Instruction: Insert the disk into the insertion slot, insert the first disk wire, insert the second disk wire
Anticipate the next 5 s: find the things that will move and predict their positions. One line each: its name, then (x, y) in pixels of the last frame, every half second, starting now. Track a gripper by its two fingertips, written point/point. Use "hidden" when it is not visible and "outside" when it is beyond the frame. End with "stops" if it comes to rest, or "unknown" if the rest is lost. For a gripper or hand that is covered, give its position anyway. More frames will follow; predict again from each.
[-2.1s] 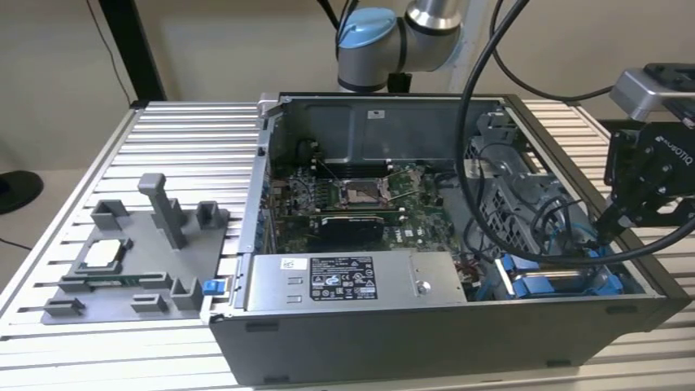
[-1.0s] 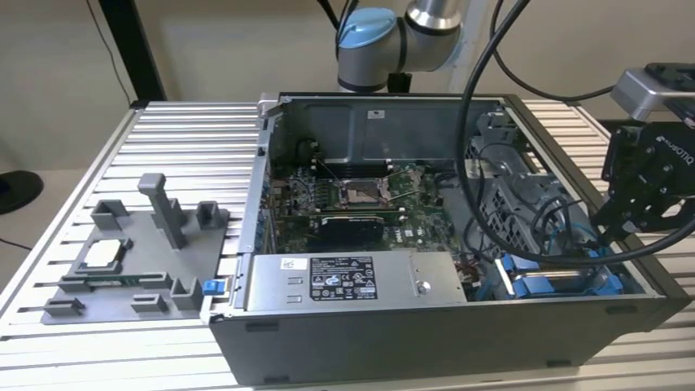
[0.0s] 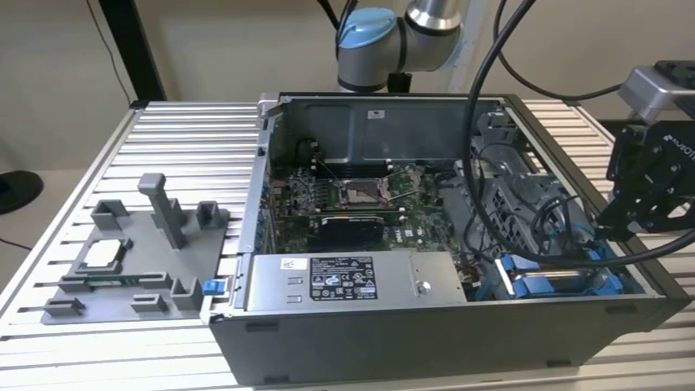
gripper: (609, 230)/(609, 230) (611, 232)/(611, 232) (610, 232)/(610, 232) (610, 232)/(610, 232) (609, 232)/(609, 232) (609, 232)/(609, 232) (598, 196)/(638, 258) stops

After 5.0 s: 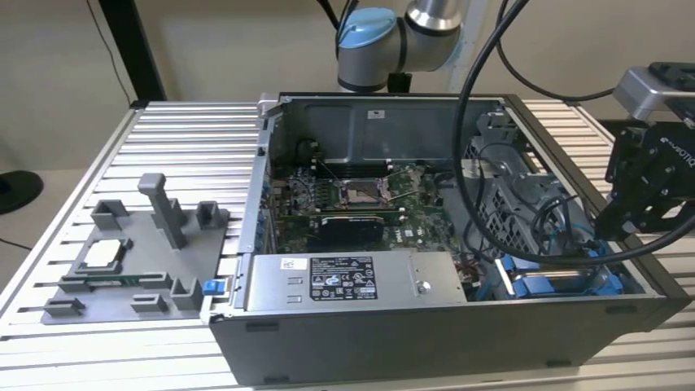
black disk cable with connector: (566, 212) (566, 212) (566, 212) (565, 210) (564, 209) (562, 207) (557, 206) (551, 204) (544, 203) (533, 200) (528, 199)
gripper: (595, 194)/(634, 256) (599, 208)/(623, 246) (605, 230)/(605, 230) (605, 230)/(605, 230) (608, 225)/(608, 225) (598, 223)/(598, 223) (587, 222)/(587, 222) (576, 220)/(576, 220) (566, 218)/(566, 218) (555, 218)/(555, 218) (544, 218)/(544, 218)

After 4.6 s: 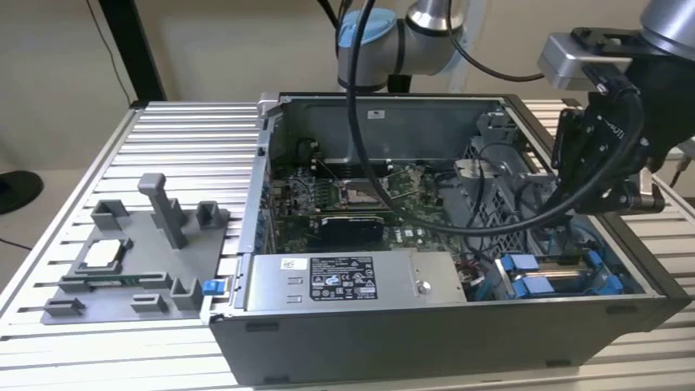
black disk cable with connector: (531, 200) (527, 199) (525, 201) (528, 212) (529, 217) (530, 217) (533, 220) stops
gripper: (552, 218)/(552, 218) (542, 219)/(542, 219) (543, 224)/(543, 224) (551, 236)/(551, 236) (555, 235)/(555, 235) (556, 234)/(556, 234) (557, 238)/(557, 238) (558, 243)/(558, 243) stops

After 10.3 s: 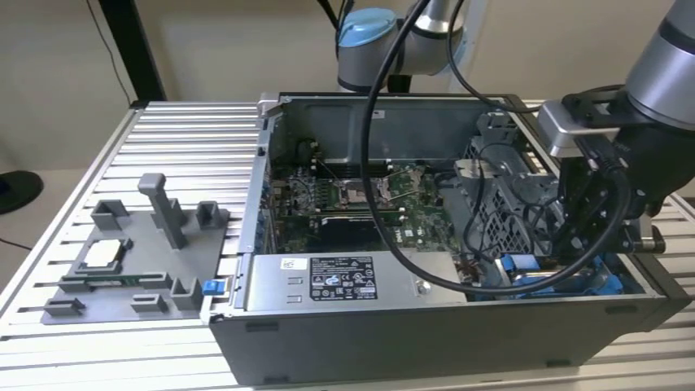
gripper: (564, 247)/(564, 247) (564, 247)/(564, 247) (564, 248)/(564, 248) (563, 249)/(563, 249) (563, 250)/(563, 250) (562, 250)/(562, 250) (561, 251)/(561, 251) (561, 251)/(561, 251) (561, 250)/(561, 250) (559, 254)/(559, 254) (547, 218)/(580, 283)

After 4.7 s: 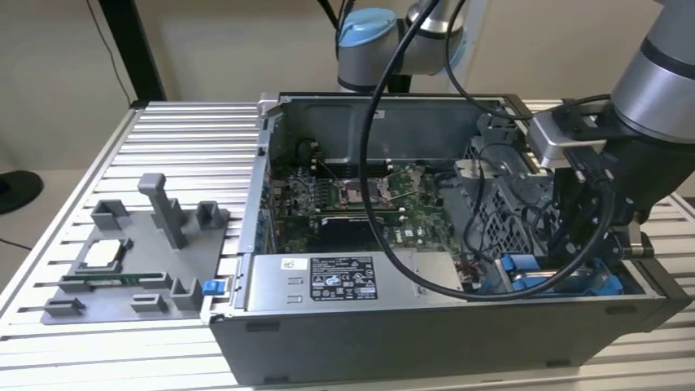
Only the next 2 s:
black disk cable with connector: (536, 230) (539, 228) (542, 224) (547, 218) (552, 213)
gripper: (558, 255)/(558, 255) (548, 217)/(581, 283) (557, 203)/(592, 270) (566, 189)/(605, 256) (573, 178)/(614, 245)

